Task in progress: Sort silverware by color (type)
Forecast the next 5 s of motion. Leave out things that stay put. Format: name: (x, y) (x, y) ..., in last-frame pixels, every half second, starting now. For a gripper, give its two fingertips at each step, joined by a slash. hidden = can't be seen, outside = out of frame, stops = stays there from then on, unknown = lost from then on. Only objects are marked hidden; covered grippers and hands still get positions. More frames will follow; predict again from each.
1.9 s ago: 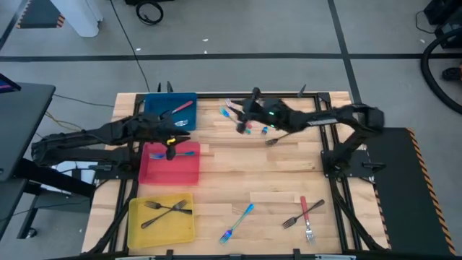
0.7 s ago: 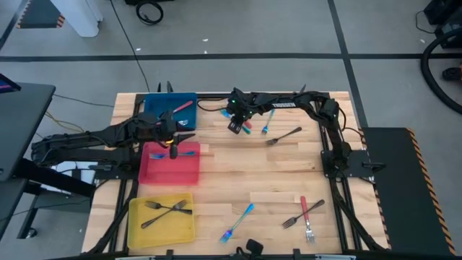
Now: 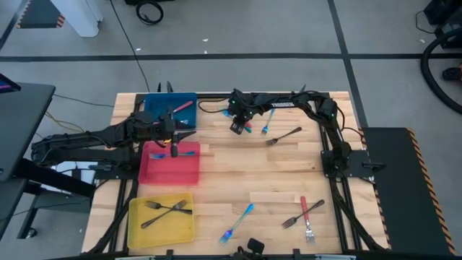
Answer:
iridescent blue fork: (235, 121) (236, 122) (232, 112) (229, 102) (224, 95) (219, 93) (216, 96) (215, 100) (214, 102) (211, 102) (191, 122)
robot's left gripper: (196, 127)/(196, 131) (196, 127)/(196, 131) (196, 127)/(196, 131) (197, 126)/(198, 130) (208, 113)/(209, 117) (208, 98)/(209, 101) (212, 98)/(213, 101) (214, 94)/(215, 97) (215, 97)/(216, 97) (214, 97)/(214, 97) (204, 115)/(204, 115)
robot's right gripper: (235, 124)/(237, 120) (235, 123)/(236, 121) (235, 122)/(235, 121) (232, 108)/(232, 107) (229, 94)/(230, 94) (223, 94)/(223, 93) (218, 97)/(218, 96) (216, 101)/(216, 101) (216, 103)/(217, 102) (217, 104)/(218, 100) (232, 95)/(233, 92)

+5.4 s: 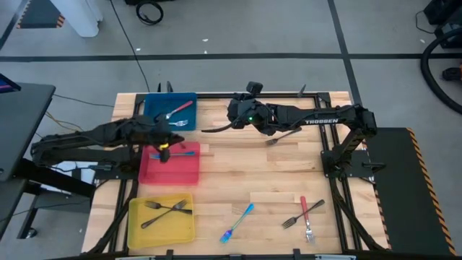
iridescent blue fork: (172, 142) (168, 152) (168, 156) (167, 158) stops
robot's left gripper: (184, 139)/(184, 139) (182, 149)/(182, 149) (186, 148)/(186, 148) (168, 155)/(168, 156) (168, 157)/(170, 159) (187, 151)/(188, 155) (205, 136)/(205, 141) (206, 133)/(206, 139) (206, 134)/(206, 139) (205, 137)/(205, 142) (205, 143)/(205, 148)
robot's right gripper: (234, 97)/(235, 93) (236, 94)/(237, 90) (239, 96)/(240, 92) (238, 98)/(240, 94) (238, 98)/(239, 94) (238, 96)/(239, 92) (239, 89)/(240, 85) (250, 97)/(252, 93) (271, 134)/(273, 130) (276, 163)/(277, 157) (287, 188)/(289, 182)

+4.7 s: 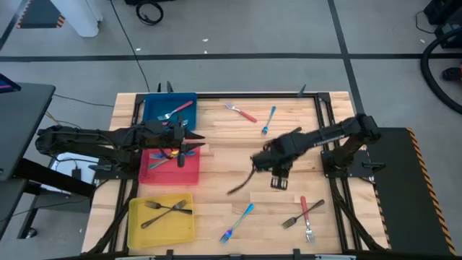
robot's right gripper: (280, 175)/(281, 169) (292, 193)/(294, 187) (297, 214)/(297, 207) (301, 220)/(302, 214) (301, 218)/(302, 212) (304, 220)/(304, 214) (306, 220)/(306, 214) (304, 220)/(303, 214) (299, 218)/(298, 213) (305, 215)/(303, 210) (305, 217)/(306, 212)

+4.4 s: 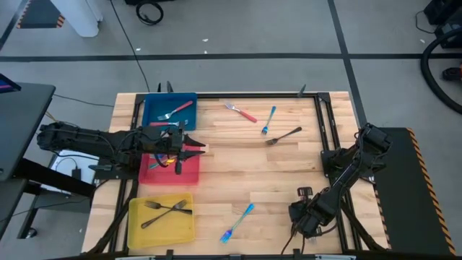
dark metal fork: (302, 215) (299, 213) (296, 211) (293, 210) (292, 208) (293, 205) (292, 199) (276, 178) (255, 158) (244, 147) (240, 147)
robot's left gripper: (205, 146)/(205, 151) (205, 146)/(205, 151) (205, 146)/(205, 151) (206, 144)/(205, 150) (206, 144)/(205, 150) (206, 144)/(205, 150) (206, 145)/(205, 151) (206, 146)/(206, 152) (220, 148)/(220, 153) (230, 144)/(230, 148) (231, 142)/(232, 146)
robot's right gripper: (304, 217)/(303, 212) (307, 217)/(307, 212) (295, 219)/(297, 216) (292, 215)/(296, 213) (291, 213)/(295, 213) (296, 208)/(301, 207) (295, 204)/(296, 204) (276, 183)/(276, 182) (256, 155)/(256, 154) (240, 148)/(240, 147) (239, 146)/(239, 146)

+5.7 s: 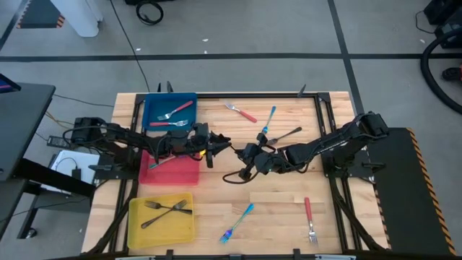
dark metal fork: (235, 149) (235, 151) (224, 156) (193, 185) (161, 198) (157, 204) (161, 214) (163, 219) (165, 223) stops
robot's left gripper: (231, 139)/(231, 142) (231, 141)/(231, 141) (226, 151)/(226, 151) (196, 179)/(196, 179) (169, 195)/(169, 195) (165, 200)/(165, 200) (169, 211)/(169, 211) (172, 210)/(172, 213) (182, 206)/(181, 210) (206, 184)/(205, 190) (212, 177)/(211, 183)
robot's right gripper: (235, 153)/(236, 153) (235, 155)/(235, 154) (235, 162)/(236, 160) (238, 162)/(239, 160) (239, 159)/(240, 157) (240, 158)/(241, 156) (240, 157)/(241, 155) (241, 156)/(242, 154) (239, 131)/(240, 129) (257, 132)/(258, 130) (290, 171)/(293, 168)

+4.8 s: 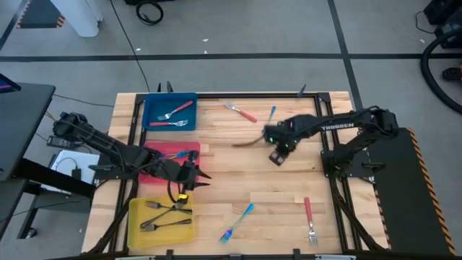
pink-handled fork: (310, 220) (310, 220) (310, 220) hidden hidden hidden hidden (296, 203) (280, 184) (261, 156) (256, 138)
robot's left gripper: (212, 178)/(211, 184) (213, 177)/(211, 182) (214, 177)/(213, 182) (214, 177)/(213, 182) (216, 175)/(215, 181) (218, 166)/(218, 171) (218, 165)/(217, 170) (218, 165)/(217, 170) (220, 163)/(219, 168) (223, 140)/(224, 144) (236, 133)/(237, 137)
robot's right gripper: (281, 155)/(283, 152) (299, 188)/(303, 185) (307, 208)/(311, 206) (308, 224)/(312, 223) (309, 229)/(313, 228) (313, 229)/(317, 228) (310, 225)/(313, 224) (307, 220)/(308, 220) (279, 186)/(279, 186) (253, 153)/(253, 152) (252, 134)/(253, 133)

